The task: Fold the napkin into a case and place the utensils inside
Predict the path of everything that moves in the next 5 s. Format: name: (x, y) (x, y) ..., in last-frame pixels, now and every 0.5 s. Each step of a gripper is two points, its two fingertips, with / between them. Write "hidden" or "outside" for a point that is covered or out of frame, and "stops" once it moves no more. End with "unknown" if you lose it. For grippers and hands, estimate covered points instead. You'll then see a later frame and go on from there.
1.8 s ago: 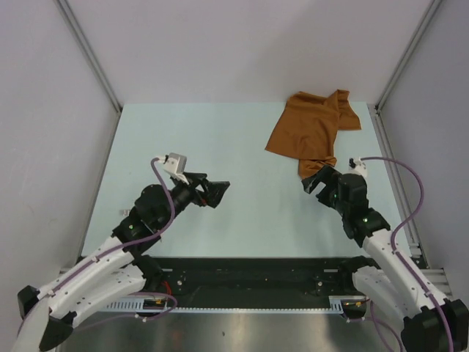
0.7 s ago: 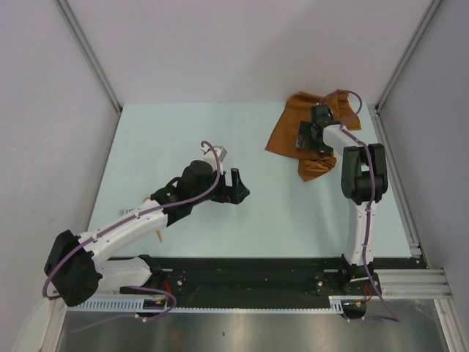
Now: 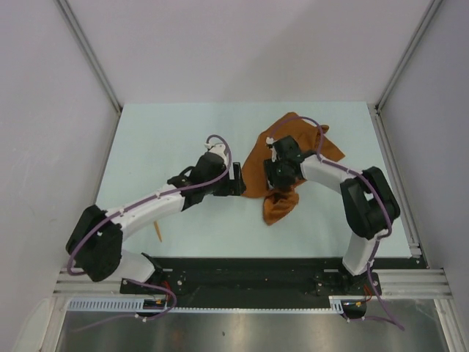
orange-brown cloth napkin: (286, 164) (284, 166) (280, 168) (276, 170) (273, 172) (262, 167) (214, 150) (246, 153) (271, 171) (278, 139) (258, 120)
robot's left gripper: (225, 187)/(245, 187) (216, 199)/(232, 199) (227, 189)/(238, 189) (218, 205)/(218, 205) (218, 209)/(218, 209) (217, 193)/(217, 193) (149, 93)/(149, 93) (188, 55)/(188, 55) (229, 107)/(229, 107) (218, 79)/(218, 79) (152, 73)/(152, 73)
robot's right gripper: (269, 187)/(280, 185) (275, 206)/(295, 209) (280, 221)/(292, 224) (304, 189)/(310, 191) (291, 217)/(308, 220) (291, 216)/(291, 216) (279, 200)/(279, 200) (330, 127)/(330, 127) (319, 157)/(319, 157) (329, 117)/(329, 117) (366, 93)/(366, 93)

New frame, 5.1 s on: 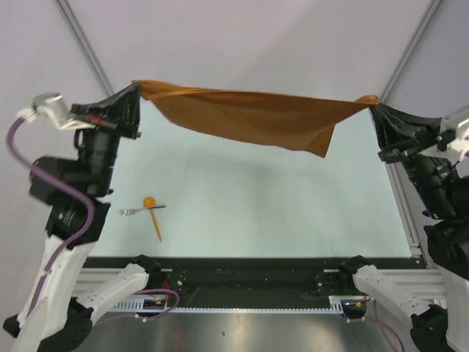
orange-brown cloth napkin: (254, 117) (253, 165) (251, 180) (251, 184) (252, 183) (258, 183) stops
robot's left gripper: (141, 81)/(141, 81) (176, 80)/(176, 80) (205, 119)/(209, 118) (192, 126)/(213, 120) (206, 192)/(224, 189) (188, 206)/(207, 199) (179, 220)/(192, 211) (177, 222)/(189, 212) (172, 225)/(189, 213) (173, 225)/(189, 214) (176, 223)/(186, 217)
robot's right gripper: (370, 98)/(370, 98) (335, 84)/(335, 84) (306, 128)/(313, 127) (301, 139)/(319, 141) (285, 181)/(297, 183) (303, 176)/(319, 180) (304, 205)/(321, 213) (315, 239)/(325, 246) (311, 243)/(316, 246) (315, 238)/(315, 238) (315, 234)/(315, 234)

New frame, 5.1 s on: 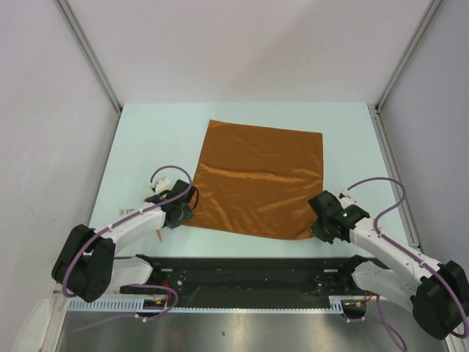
orange-brown cloth napkin: (259, 181) (256, 180) (257, 183) (261, 188) (267, 186) (262, 186) (259, 191) (258, 197) (257, 203) stops
robot's left gripper: (179, 221)/(186, 216) (188, 218)/(188, 218) (181, 206)/(181, 206) (158, 151)/(158, 151) (193, 104)/(193, 104) (213, 133)/(213, 133) (207, 135)/(207, 135) (195, 177)/(195, 177) (193, 200)/(193, 200) (193, 212)/(193, 212) (192, 214)/(192, 214)
robot's right gripper: (316, 234)/(316, 234) (319, 229)/(319, 229) (326, 216)/(326, 216) (371, 173)/(371, 173) (351, 117)/(351, 117) (317, 146)/(317, 146) (316, 150)/(316, 150) (317, 196)/(317, 196) (319, 221)/(319, 221) (322, 235)/(322, 235) (322, 241)/(322, 241)

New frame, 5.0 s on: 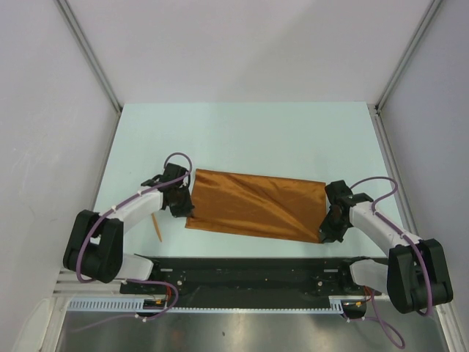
robot's left gripper: (192, 214)/(192, 214) (190, 215)/(190, 215) (187, 220)/(187, 220) (175, 221)/(186, 217) (174, 214)/(188, 209) (177, 219)/(190, 215) (177, 220)/(188, 217) (184, 221)/(184, 221) (188, 213)/(188, 213) (188, 218)/(188, 218) (188, 218)/(188, 218)
robot's right gripper: (322, 241)/(322, 241) (322, 241)/(322, 241) (322, 241)/(322, 241) (316, 235)/(326, 242) (322, 234)/(329, 239) (317, 244)/(324, 248) (320, 246)/(320, 246) (321, 243)/(321, 243) (327, 224)/(327, 224) (325, 235)/(325, 235) (326, 237)/(326, 237)

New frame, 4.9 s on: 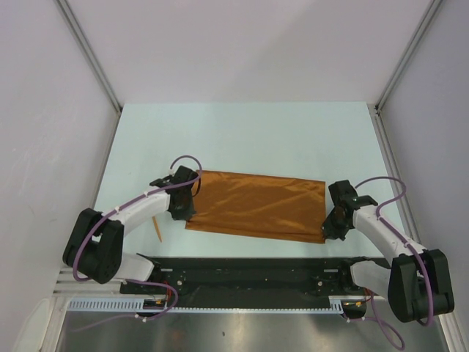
robot's left gripper: (188, 218)/(188, 218) (186, 221)/(186, 221) (180, 217)/(187, 216) (185, 222)/(188, 221) (210, 183)/(212, 182) (216, 168)/(216, 168) (207, 162)/(210, 162) (204, 170)/(205, 170) (197, 166)/(199, 165) (202, 173)/(203, 173) (192, 171)/(196, 170)
robot's right gripper: (326, 236)/(326, 236) (325, 238)/(325, 238) (325, 238)/(325, 238) (322, 229)/(332, 236) (312, 183)/(317, 186) (310, 181)/(310, 181) (316, 176)/(318, 177) (317, 178)/(319, 179) (321, 181)/(323, 182) (312, 177)/(320, 180) (316, 182)/(327, 187)

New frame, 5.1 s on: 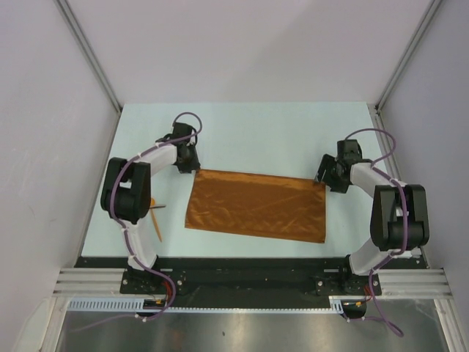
orange-brown cloth napkin: (257, 205) (257, 205) (257, 205) (256, 204) (261, 204) (254, 204) (246, 203) (243, 203) (241, 202) stops
robot's left gripper: (192, 172)/(198, 170) (211, 178)/(221, 178) (209, 189)/(219, 190) (210, 190)/(220, 190) (226, 197)/(233, 197) (235, 191)/(242, 191) (198, 194)/(206, 192) (200, 205)/(209, 203) (200, 212)/(206, 211) stops
robot's right gripper: (315, 182)/(330, 189) (311, 205)/(326, 210) (312, 214)/(327, 219) (314, 213)/(314, 213) (327, 206)/(327, 206) (315, 191)/(315, 191) (251, 195)/(251, 195) (235, 198)/(235, 198) (228, 199)/(228, 199) (221, 198)/(221, 198) (220, 201)/(220, 201)

